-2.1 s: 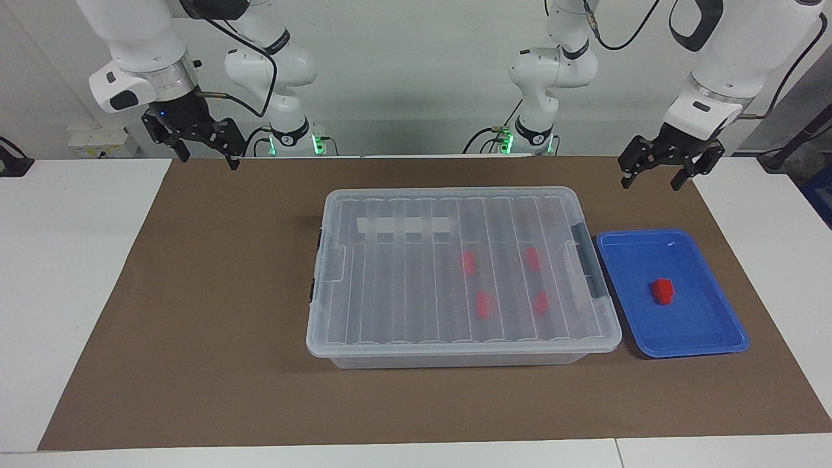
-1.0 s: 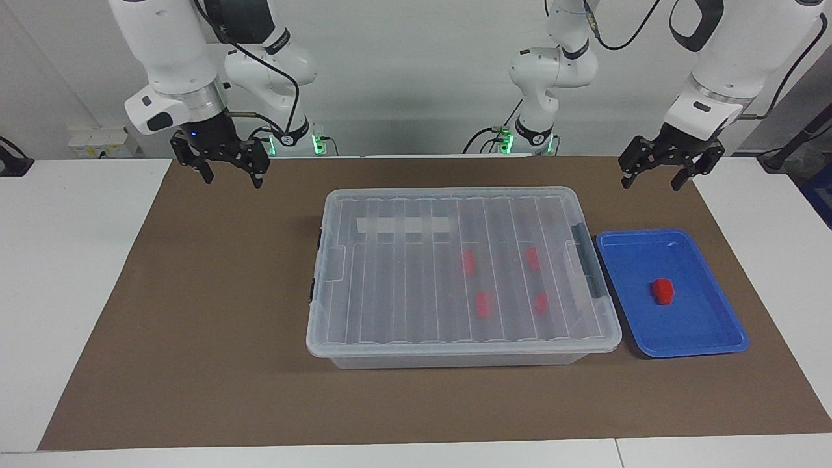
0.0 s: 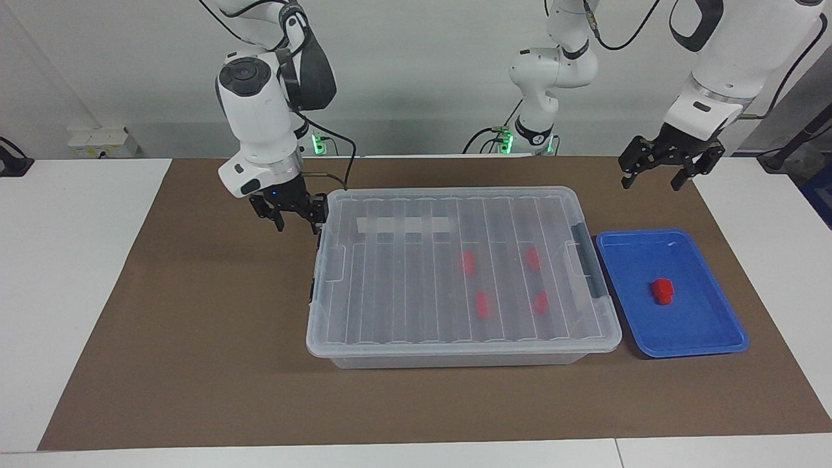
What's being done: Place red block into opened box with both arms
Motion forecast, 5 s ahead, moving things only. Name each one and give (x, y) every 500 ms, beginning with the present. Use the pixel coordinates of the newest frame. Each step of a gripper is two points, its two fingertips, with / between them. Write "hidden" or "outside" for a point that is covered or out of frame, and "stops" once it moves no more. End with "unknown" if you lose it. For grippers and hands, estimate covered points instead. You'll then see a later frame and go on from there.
clear plastic lid: (459, 269) (459, 269) (459, 269) (459, 269) (458, 269) (451, 269) (441, 269) (416, 268) (384, 265) (361, 261) (352, 264)
robot's right gripper: (282, 228)/(315, 231) (297, 236)/(323, 238) (302, 239)/(325, 241) (314, 241)/(333, 241) (320, 241)/(328, 241) (317, 239)/(324, 239) (300, 240)/(308, 240) (272, 245)/(280, 244) (244, 244)/(252, 243) (223, 241)/(231, 240) (220, 241)/(227, 241)

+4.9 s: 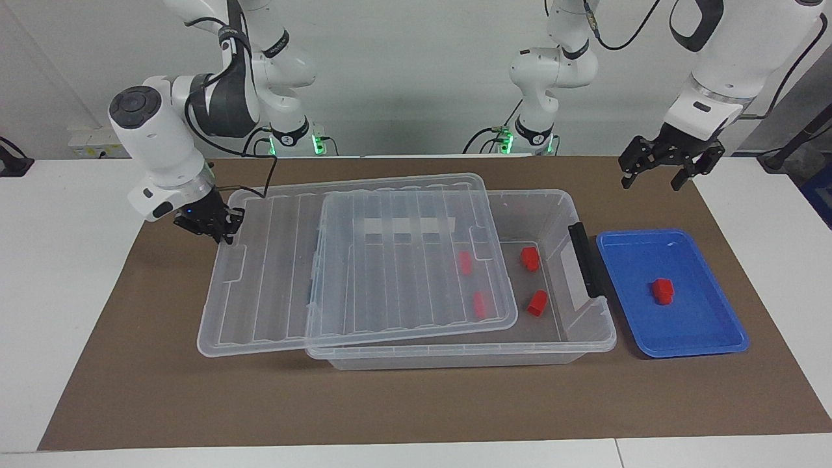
clear plastic lid: (356, 264) (339, 266) (336, 269) stops
robot's right gripper: (222, 241)/(229, 241) (208, 241)/(216, 241) (204, 243)/(212, 243) (204, 244)/(212, 244) (200, 244)/(208, 244) (189, 243)/(209, 244) (171, 236)/(215, 238) (166, 207)/(211, 210) (167, 182)/(214, 187) (180, 185)/(226, 190) (192, 184)/(238, 190)

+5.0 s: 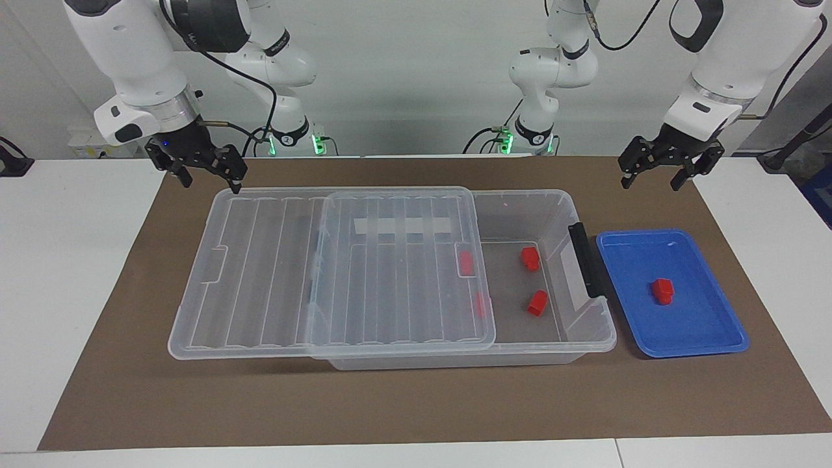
robot's left gripper: (629, 185)/(675, 186) (629, 185)/(675, 186) (629, 185)/(675, 186) (628, 185)/(674, 186) (668, 200)/(712, 197) (671, 240)/(714, 240) (651, 269)/(691, 274) (657, 289)/(697, 295) (658, 287)/(697, 293) (653, 288)/(690, 294) (661, 293)/(676, 295)

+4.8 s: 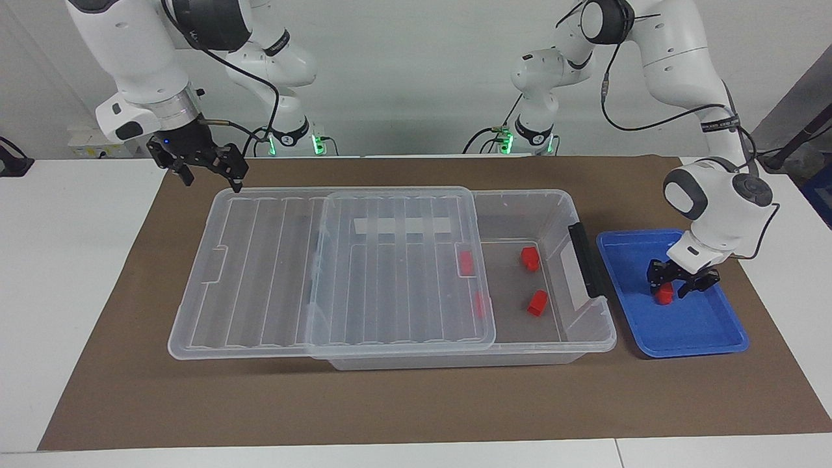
red block: (664, 292) (669, 289) (664, 266) (597, 238) (536, 245) (519, 268) (518, 279) (514, 290) (513, 293) (514, 288) (512, 283)
robot's left gripper: (657, 291)/(683, 295) (660, 293)/(675, 295) (667, 262)/(682, 264) (592, 232)/(606, 230) (512, 248)/(525, 245) (513, 268)/(525, 265) (511, 281)/(523, 279) (502, 299)/(514, 296) (505, 299)/(518, 297) (507, 289)/(519, 285) (505, 287)/(517, 284)
robot's right gripper: (192, 182)/(237, 189) (192, 182)/(237, 189) (192, 182)/(237, 189) (192, 182)/(237, 189) (192, 182)/(237, 189) (192, 182)/(237, 189) (192, 182)/(237, 189) (190, 182)/(235, 189) (190, 182)/(235, 189) (185, 196)/(211, 201) (182, 225)/(182, 225)

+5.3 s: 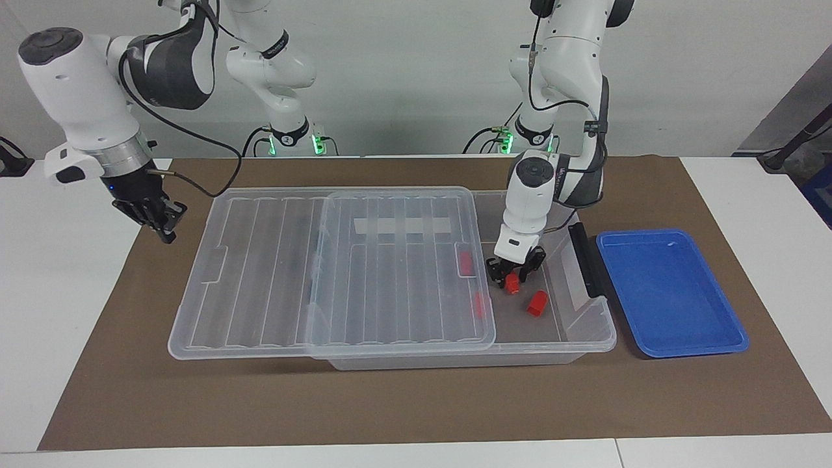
clear plastic lid: (334, 272) (334, 272) (334, 272) (344, 272) (378, 270) (412, 268) (432, 267) (439, 266) (444, 266) stops
robot's left gripper: (502, 287)/(522, 282) (509, 278)/(536, 269) (539, 245)/(569, 235) (643, 221)/(680, 219) (623, 219)/(669, 220) (633, 207)/(682, 208) (630, 194)/(680, 198) (640, 190)/(690, 196) (640, 190)/(690, 196) (640, 190)/(689, 196) (631, 191)/(680, 198)
robot's right gripper: (169, 240)/(169, 241) (169, 269)/(170, 269) (178, 276)/(178, 276) (193, 277)/(194, 277) (232, 277)/(233, 277) (271, 272)/(271, 272) (291, 266)/(291, 266) (296, 264)/(296, 264) (301, 263)/(301, 263) stops

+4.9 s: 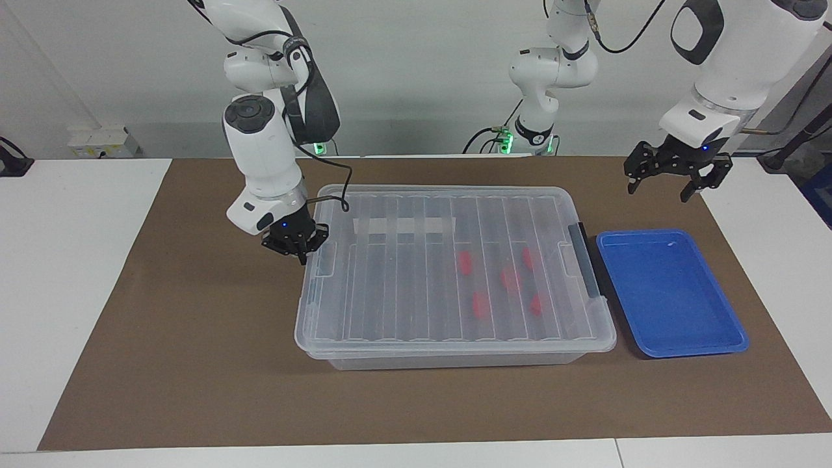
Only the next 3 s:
robot's left gripper: (635, 191)/(684, 197) (634, 191)/(683, 198) (638, 191)/(687, 197) (638, 190)/(687, 196) (641, 178)/(691, 185) (638, 178)/(688, 184) (637, 168)/(687, 175)
robot's right gripper: (304, 261)/(305, 261) (270, 242)/(271, 242) (207, 219)/(236, 224) (174, 183)/(217, 192) (177, 171)/(223, 178) (182, 172)/(228, 178) (186, 172)/(232, 178)

